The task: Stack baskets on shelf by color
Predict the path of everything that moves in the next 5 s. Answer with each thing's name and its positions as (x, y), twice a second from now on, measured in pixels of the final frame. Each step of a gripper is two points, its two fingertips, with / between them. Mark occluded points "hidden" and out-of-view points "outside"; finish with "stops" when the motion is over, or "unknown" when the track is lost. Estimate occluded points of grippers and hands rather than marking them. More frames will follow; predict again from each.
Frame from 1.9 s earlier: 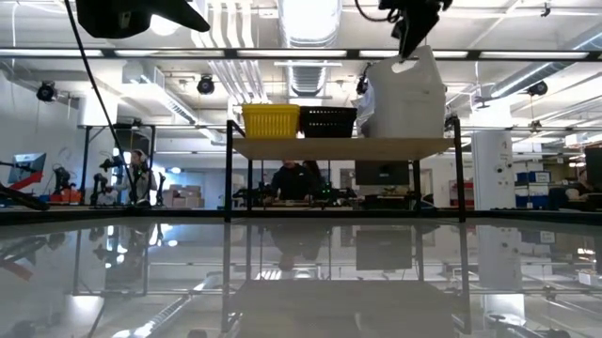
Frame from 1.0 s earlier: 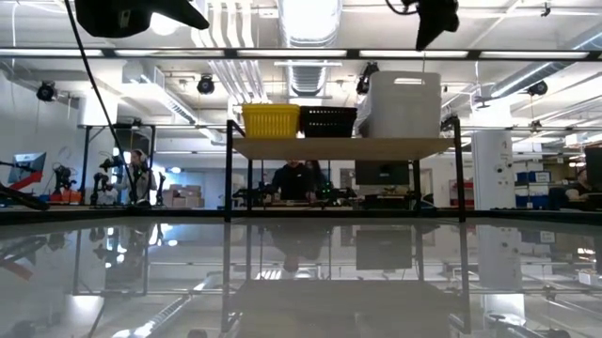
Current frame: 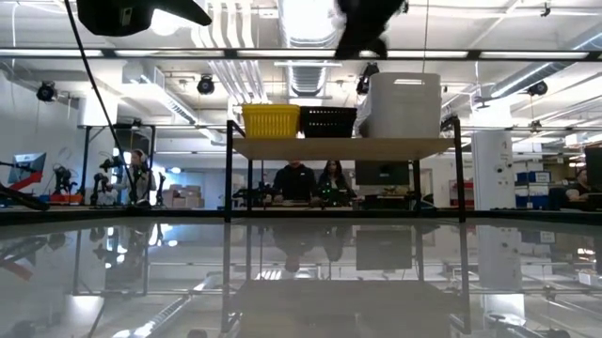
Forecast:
robot's right gripper: (345, 46)/(345, 46) (319, 91)/(319, 91) (323, 94)/(323, 94) (330, 93)/(330, 93) outside outside (532, 5)/(532, 5) (499, 27)/(499, 27) (483, 55)/(483, 55) (471, 81)/(471, 82) (472, 85)/(472, 85)

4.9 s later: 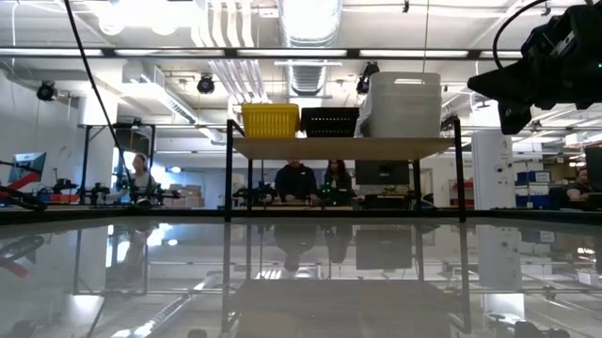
robot's left gripper: outside outside outside outside (180, 54)/(177, 43) (178, 71)/(172, 62) (176, 87)/(172, 83) (175, 97)/(175, 97) (178, 83)/(178, 83) stops

